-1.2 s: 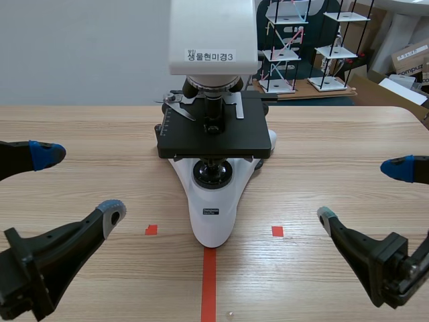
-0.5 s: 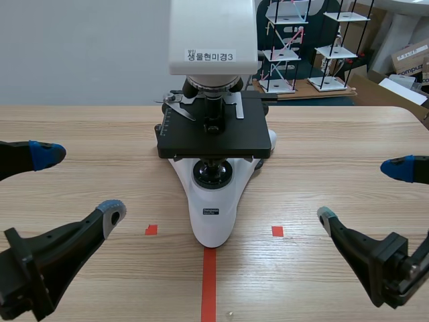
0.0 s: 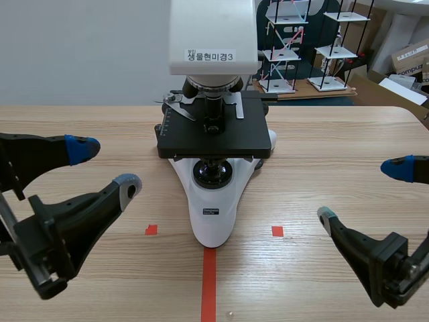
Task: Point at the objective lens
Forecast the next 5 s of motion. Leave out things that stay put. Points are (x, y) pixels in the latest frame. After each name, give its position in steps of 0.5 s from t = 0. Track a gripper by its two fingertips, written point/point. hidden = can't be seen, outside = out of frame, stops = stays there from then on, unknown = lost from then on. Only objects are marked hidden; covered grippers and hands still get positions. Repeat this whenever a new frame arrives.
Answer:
robot's left gripper: (97, 152)/(130, 180) (146, 142)/(150, 144) (184, 134)/(184, 134) (195, 109)/(195, 109) (195, 116)/(195, 116) stops

